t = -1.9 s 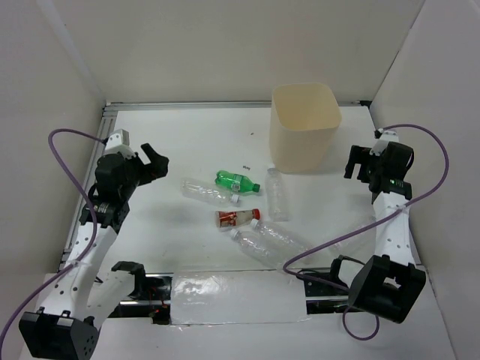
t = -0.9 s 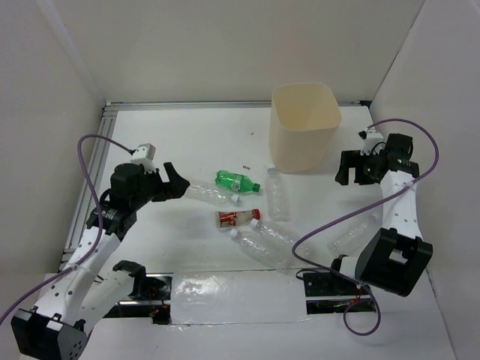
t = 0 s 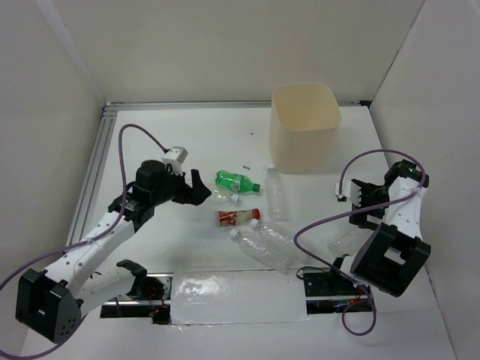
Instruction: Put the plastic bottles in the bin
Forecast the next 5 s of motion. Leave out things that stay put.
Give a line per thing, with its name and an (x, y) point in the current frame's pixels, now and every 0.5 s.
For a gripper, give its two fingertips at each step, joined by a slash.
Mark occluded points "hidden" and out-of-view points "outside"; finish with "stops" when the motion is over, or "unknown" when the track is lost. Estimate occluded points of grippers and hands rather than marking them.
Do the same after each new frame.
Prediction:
clear plastic bottle 1: (356, 235) (356, 235) (351, 230) (345, 159) (323, 99) hidden hidden hidden hidden hidden hidden
clear plastic bottle 2: (209, 193) (209, 193) (209, 193) (209, 193) (209, 193) (209, 193) (209, 193) (205, 197) (223, 145) (268, 83) hidden
robot's left gripper: (190, 187)/(211, 192) (206, 192)/(225, 201) (206, 190)/(225, 198) (205, 185)/(224, 188) (196, 180)/(216, 172) (186, 188)/(205, 173) (192, 198)/(209, 180) (198, 197)/(207, 186) (210, 143)/(223, 137) (272, 67)/(286, 65) (285, 83)/(309, 84)
robot's right gripper: (360, 227)/(361, 202) (359, 241)/(359, 217) (342, 243)/(341, 227) (332, 175)/(336, 160) (305, 77)/(316, 62) (284, 86)/(300, 73) (323, 77)/(341, 67) (316, 115)/(331, 99) (314, 147)/(315, 145) (306, 187)/(313, 178) (294, 199)/(304, 184)

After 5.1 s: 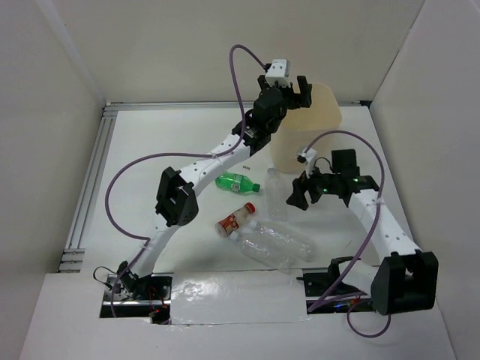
clear plastic bottle 3: (277, 194) (276, 194) (273, 187) (261, 149) (293, 110) (304, 130) stops
red-capped bottle with red label: (235, 218) (235, 218) (235, 218) (235, 218) (235, 219) (235, 210) (254, 161) (301, 99) (299, 124) (299, 130) (299, 130)
clear plastic bottle 4: (283, 238) (283, 238) (283, 238) (283, 238) (283, 238) (283, 238) (283, 236) (283, 236) (283, 236) (282, 232) (280, 216)
robot's left gripper: (284, 83)/(309, 84) (241, 96)/(271, 103) (209, 185)/(232, 199) (219, 203)/(238, 220) (224, 209)/(241, 226) (224, 214)/(235, 224) (240, 162)/(255, 172) (296, 87)/(313, 94) (294, 93)/(318, 101) (231, 141)/(256, 147) (206, 205)/(228, 199)
robot's right gripper: (286, 201)/(297, 187) (267, 199)/(286, 189) (269, 202)/(280, 197) (262, 174)/(270, 160) (290, 109)/(305, 102) (304, 111)/(325, 102) (316, 152)/(317, 151) (304, 218)/(310, 192) (301, 225)/(304, 198) (289, 247)/(284, 222) (280, 232)/(281, 220)

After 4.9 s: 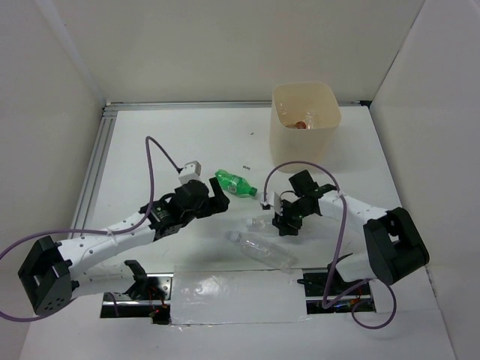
clear plastic bottle 4: (280, 224) (287, 162) (297, 113) (299, 105) (299, 106) stops
green plastic bottle: (235, 184) (235, 183) (235, 184) (236, 186) (262, 134) (294, 81) (315, 118) (314, 118) (314, 121) hidden (315, 122)
clear plastic bottle 5: (263, 250) (263, 250) (263, 250) (263, 250) (263, 250) (263, 250) (263, 250) (263, 250) (267, 240) (259, 134) (305, 75)
robot's left gripper: (205, 205)/(228, 200) (212, 189)/(231, 175) (222, 186)/(239, 172) (227, 188)/(239, 179) (248, 142)/(265, 139) (289, 74)/(307, 74) (287, 88)/(313, 92) (184, 138)/(213, 137) (166, 180)/(194, 176) (177, 190)/(203, 187) (190, 193)/(216, 192)
robot's right gripper: (280, 234)/(281, 221) (287, 160)/(292, 143) (291, 105)/(305, 88) (311, 104)/(329, 85) (310, 156)/(310, 155) (297, 215)/(299, 192) (286, 228)/(285, 201) (253, 243)/(255, 221) (249, 240)/(252, 229) (230, 142)/(235, 129) (289, 61)/(300, 53)

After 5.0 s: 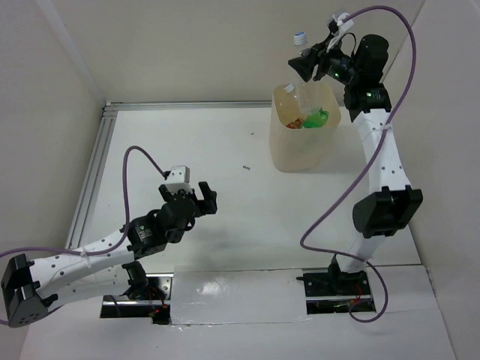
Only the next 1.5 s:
clear plastic bottle 5: (305, 74) (294, 93) (290, 103) (289, 103)
robot's left gripper: (190, 193)/(215, 192) (194, 195)/(219, 194) (199, 195)/(224, 195) (201, 179)/(226, 180)
robot's right gripper: (288, 61)/(299, 52) (279, 83)/(294, 74) (299, 78)/(317, 67) (317, 100)/(341, 95)

